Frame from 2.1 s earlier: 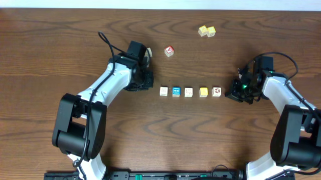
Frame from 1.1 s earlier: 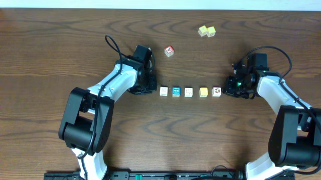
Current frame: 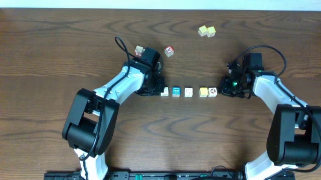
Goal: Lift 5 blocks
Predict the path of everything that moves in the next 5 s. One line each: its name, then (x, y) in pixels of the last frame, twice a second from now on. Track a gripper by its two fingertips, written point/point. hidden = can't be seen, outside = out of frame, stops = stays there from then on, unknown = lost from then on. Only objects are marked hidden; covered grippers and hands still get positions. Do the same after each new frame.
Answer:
wooden block with yellow face: (203, 92) (203, 92) (202, 92) (201, 92) (198, 92) (197, 92) (195, 92) (194, 93) (191, 93) stops
wooden block with soccer ball: (212, 92) (212, 92) (211, 92) (209, 93) (205, 93) (204, 93) (202, 93) (201, 93) (198, 93) stops
robot's left gripper: (158, 92)/(159, 92) (158, 91)/(159, 91) (158, 91)/(159, 91) (158, 92)/(159, 92) (160, 94)/(160, 94) (162, 94)/(162, 94) (159, 93)/(160, 93) (159, 94)/(159, 94) (159, 96)/(160, 96) (162, 76)/(163, 76) (167, 76)/(168, 76)
robot's right gripper: (217, 90)/(217, 90) (217, 90)/(217, 90) (215, 90)/(215, 90) (215, 91)/(215, 91) (210, 91)/(210, 91) (208, 91)/(208, 91) (207, 90)/(207, 90) (205, 89)/(205, 89) stops

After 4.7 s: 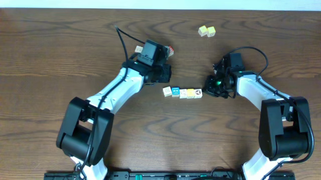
robot's left gripper: (166, 74)/(167, 74) (170, 80)/(171, 80) (174, 81)/(174, 81) (174, 84)/(175, 84) (177, 86)/(177, 86) (177, 86)/(177, 86) (167, 79)/(168, 79) (163, 82)/(164, 82) (165, 83)/(166, 83) stops

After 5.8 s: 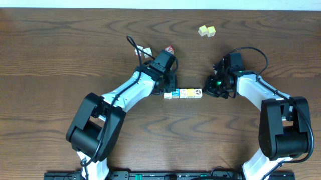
robot's left gripper: (169, 86)/(169, 86) (155, 96)/(156, 96) (166, 104)/(167, 104) (166, 101)/(167, 101) (166, 103)/(167, 103) (168, 101)/(168, 100) (168, 99)/(169, 99) (169, 100)/(170, 100) (155, 92)/(156, 92) (148, 92)/(149, 92) (156, 89)/(157, 89)

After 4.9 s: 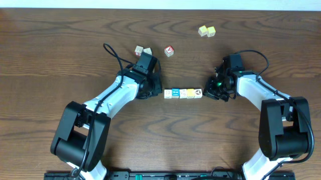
robot's left gripper: (155, 91)/(156, 90) (158, 94)/(159, 93) (162, 94)/(162, 93) (162, 94)/(163, 94) (162, 94)/(163, 94) (162, 94)/(163, 94) (161, 95)/(162, 95) (161, 96)/(162, 96) (161, 96)/(162, 96) (161, 96)/(162, 96) (161, 94)/(162, 93)

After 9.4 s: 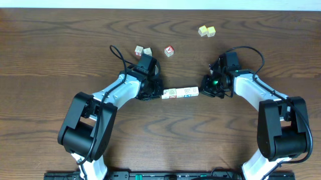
white wooden picture block: (165, 93) (166, 93) (166, 92) (165, 92) (165, 88) (164, 88) (164, 86) stops
wooden block with blue face: (173, 93) (173, 93) (173, 91) (172, 91) (173, 88) (172, 88) (173, 85) stops
white wooden block: (180, 93) (180, 92) (181, 92) (180, 90) (180, 88) (180, 87) (181, 85) stops
wooden block with yellow face: (188, 92) (188, 92) (188, 91) (187, 89) (188, 88) (188, 86) (189, 85) stops
wooden block with soccer ball: (195, 91) (195, 91) (195, 91) (195, 88) (195, 88) (195, 85) (196, 85) stops
robot's left gripper: (160, 94)/(161, 94) (160, 94)/(161, 94) (160, 92)/(161, 92) (160, 93)/(160, 92) (159, 88)/(160, 88) (159, 89)/(160, 89) (159, 85)/(160, 84) stops
robot's right gripper: (198, 91)/(198, 91) (198, 90)/(198, 90) (198, 90)/(198, 90) (198, 87)/(198, 87) (198, 87)/(198, 87) (199, 83)/(199, 83) (199, 84)/(199, 84) (200, 83)/(200, 83) stops

